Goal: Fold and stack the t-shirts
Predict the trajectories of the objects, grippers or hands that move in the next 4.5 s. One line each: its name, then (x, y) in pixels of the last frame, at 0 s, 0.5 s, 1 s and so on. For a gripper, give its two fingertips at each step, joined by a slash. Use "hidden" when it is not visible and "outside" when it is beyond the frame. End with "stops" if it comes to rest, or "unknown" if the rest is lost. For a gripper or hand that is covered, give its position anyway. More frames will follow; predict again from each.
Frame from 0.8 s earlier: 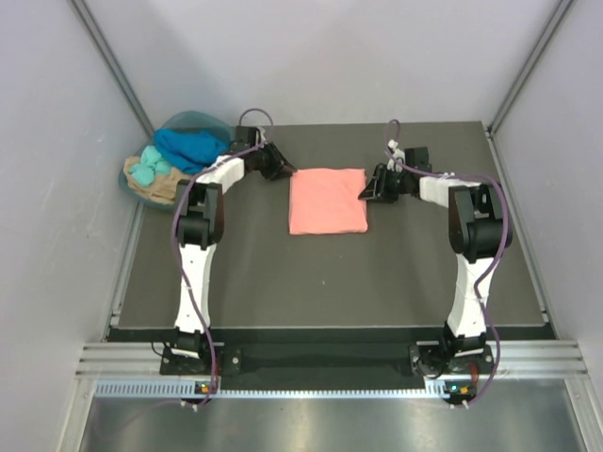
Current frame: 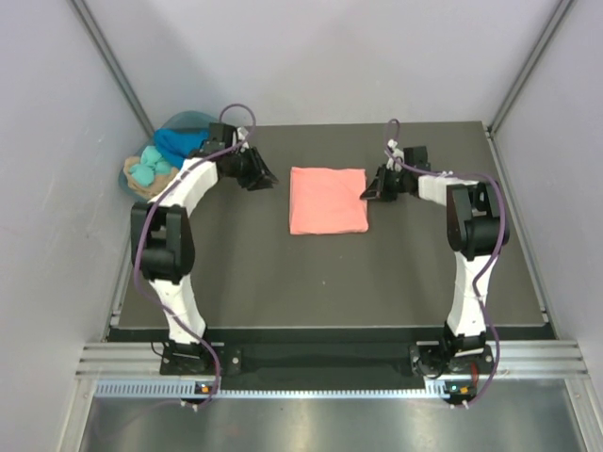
folded pink t-shirt: (328, 201) (355, 187) (404, 172) (433, 162) (455, 156) stops
robot's left gripper: (274, 186)/(278, 182) (272, 235)/(278, 233) (281, 237)/(287, 235) (288, 240)/(293, 239) (287, 241)/(293, 240) (287, 242)/(293, 241) (291, 213)/(297, 211) (263, 168)/(285, 162) (259, 200)/(282, 198) (255, 208)/(278, 207)
robot's right gripper: (362, 198)/(362, 198) (388, 179)/(388, 179) (437, 167)/(437, 167) (466, 157)/(466, 157) (488, 148)/(488, 148) (484, 147)/(492, 149) (480, 122)/(512, 128) (386, 154)/(420, 154) (389, 213)/(419, 216) (394, 219)/(422, 223)

